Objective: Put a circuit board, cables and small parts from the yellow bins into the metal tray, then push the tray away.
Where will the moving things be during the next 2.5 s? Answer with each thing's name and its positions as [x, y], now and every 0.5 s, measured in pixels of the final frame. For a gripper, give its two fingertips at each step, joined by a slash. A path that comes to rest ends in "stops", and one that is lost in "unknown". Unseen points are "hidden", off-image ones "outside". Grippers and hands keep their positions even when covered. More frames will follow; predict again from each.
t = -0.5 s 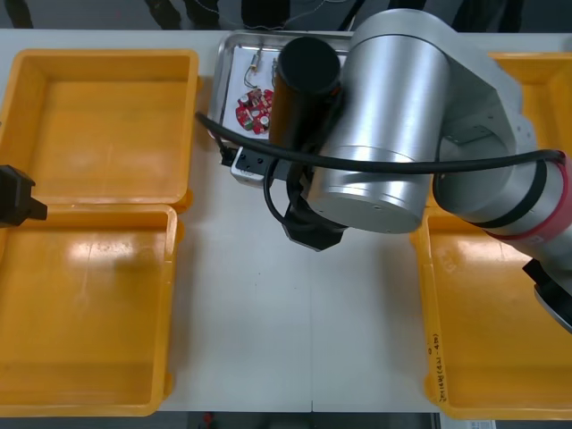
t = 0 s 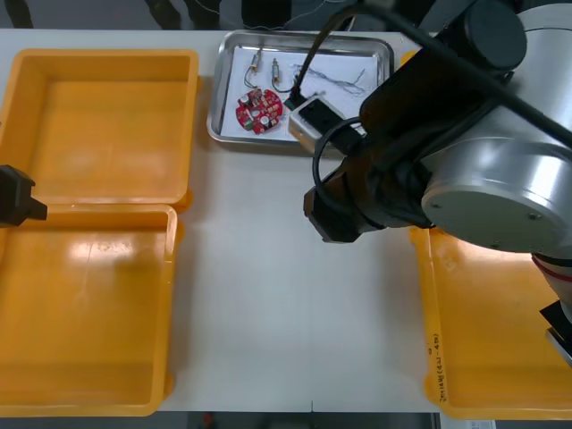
robot's right gripper: [314, 216]/[341, 193] [379, 189]/[411, 183] [450, 183]/[483, 184] [499, 210]/[533, 215] [537, 222]/[570, 226] [539, 230]/outside

